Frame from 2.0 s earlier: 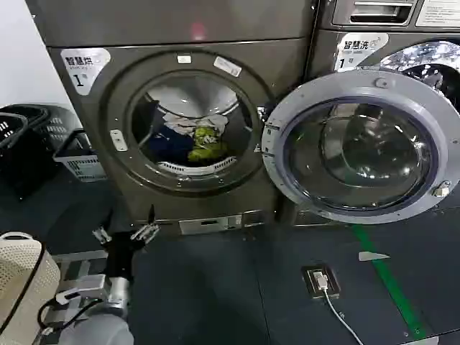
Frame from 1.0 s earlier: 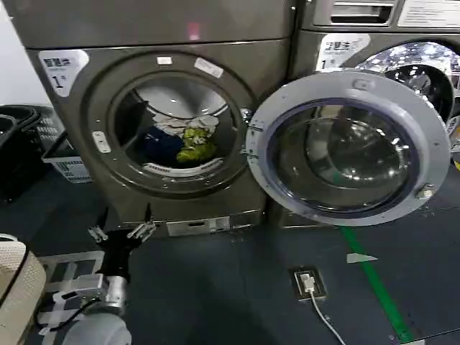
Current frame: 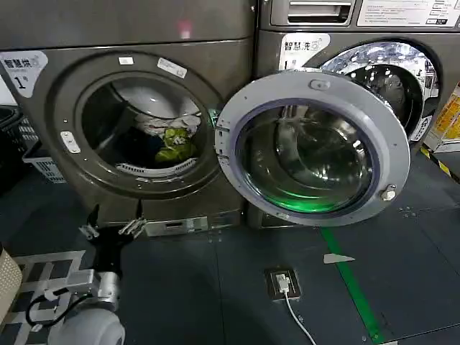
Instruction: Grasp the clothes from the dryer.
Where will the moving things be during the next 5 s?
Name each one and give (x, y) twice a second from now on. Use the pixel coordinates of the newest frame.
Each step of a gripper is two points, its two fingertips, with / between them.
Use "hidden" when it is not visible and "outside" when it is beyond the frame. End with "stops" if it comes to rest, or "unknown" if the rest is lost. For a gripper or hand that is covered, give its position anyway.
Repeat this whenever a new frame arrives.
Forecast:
yellow-green garment: (175, 146) (173, 149) (172, 156) (171, 164) (169, 173) (168, 183) (167, 193) (168, 205) stops
black two-finger gripper: (98, 203)/(139, 200) (98, 203)/(139, 200) (98, 202)/(140, 199) (99, 201)/(141, 198) (99, 201)/(142, 197) (99, 201)/(142, 197) (99, 201)/(142, 197) (100, 200)/(142, 197) (103, 195)/(144, 192) (119, 180)/(152, 177) (126, 175)/(157, 173)

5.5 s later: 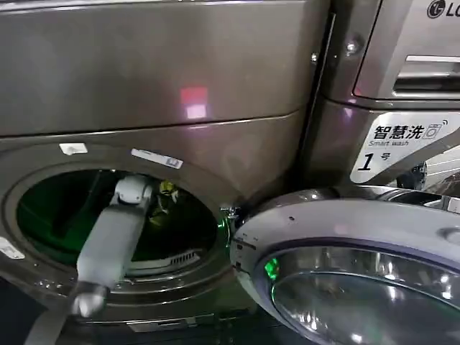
yellow-green garment: (170, 207) (173, 207) (174, 207) (173, 208) (173, 208) (174, 208) (178, 208) (180, 204) (175, 202) (170, 203) (169, 205)
black two-finger gripper: (133, 170)/(162, 169) (137, 178)/(166, 177) (142, 185)/(168, 183) (147, 189)/(169, 186) (153, 190)/(166, 189) (159, 190)/(164, 189) (164, 188)/(169, 187) (164, 181)/(169, 181) (159, 179)/(165, 179) (156, 183)/(162, 183) (156, 187)/(161, 187)

